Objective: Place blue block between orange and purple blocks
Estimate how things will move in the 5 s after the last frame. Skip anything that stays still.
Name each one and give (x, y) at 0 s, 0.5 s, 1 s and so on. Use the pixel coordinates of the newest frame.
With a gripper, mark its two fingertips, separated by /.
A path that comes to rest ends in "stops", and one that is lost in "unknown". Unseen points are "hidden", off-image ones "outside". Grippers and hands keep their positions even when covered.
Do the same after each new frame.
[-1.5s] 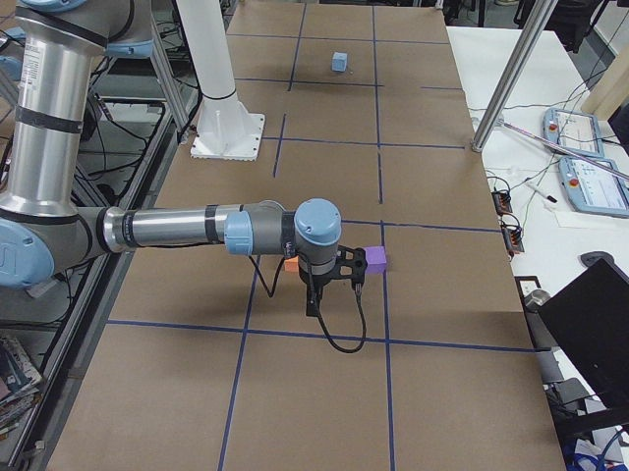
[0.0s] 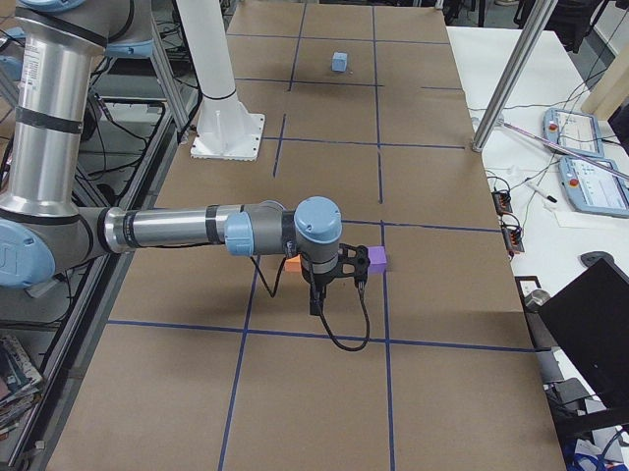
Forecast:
light blue block: (339, 62) (339, 62) (339, 62) (339, 62) (340, 69) (341, 77) (340, 91) (336, 116) (332, 137) stops
left gripper: (316, 315)/(316, 309) (317, 313)/(317, 308) (317, 312)/(318, 306) (317, 312)/(318, 306) (318, 311)/(319, 305) (319, 310)/(320, 304) (320, 308)/(321, 302) (323, 304)/(323, 298) (326, 293)/(326, 287) (328, 240)/(329, 234) (331, 187)/(333, 181)
right gripper: outside outside (337, 59)/(337, 55) (338, 63)/(339, 59) (342, 72)/(342, 67) (346, 82)/(346, 76) (346, 97)/(346, 91) (342, 122)/(341, 115) (339, 140)/(338, 132) (344, 116)/(343, 109) (348, 92)/(348, 87)

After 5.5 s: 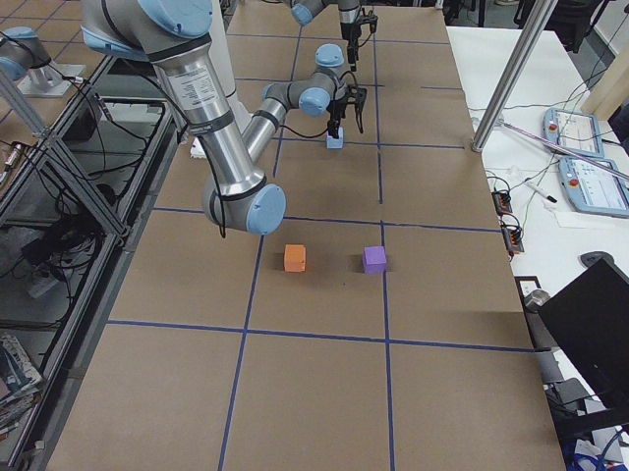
light blue block: (335, 138) (335, 138) (335, 138) (335, 148) (334, 167) (336, 213) (338, 241) (340, 256) stops
left gripper: (333, 138)/(336, 132) (334, 140)/(336, 133) (334, 141)/(335, 134) (334, 152)/(335, 144) (333, 172)/(334, 163) (336, 218)/(336, 209) (340, 246)/(340, 236) (344, 262)/(344, 251) (344, 267)/(344, 257) (344, 269)/(344, 260) (342, 277)/(342, 269)
right gripper: (353, 71)/(353, 66) (355, 65)/(355, 60) (357, 59)/(357, 55) (358, 56)/(358, 52) (358, 55)/(358, 51) (357, 54)/(357, 50) (356, 53)/(356, 49) (356, 52)/(356, 48) (356, 48)/(356, 44) (356, 42)/(356, 38) (356, 37)/(356, 33)

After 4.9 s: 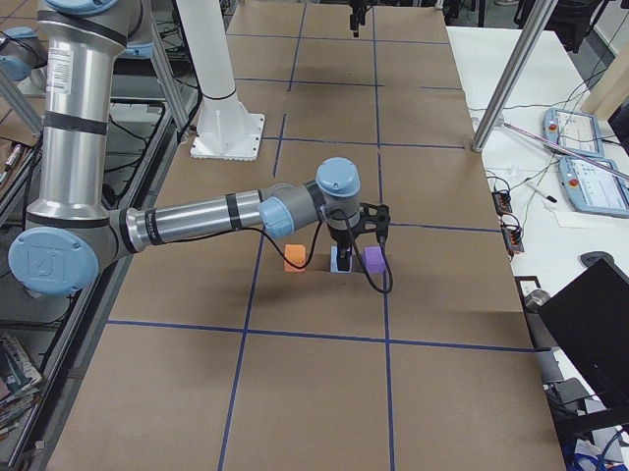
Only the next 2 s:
left gripper: (343, 270)/(343, 262) (340, 304)/(340, 297) (338, 336)/(338, 330) (339, 332)/(339, 325) (340, 328)/(340, 321)

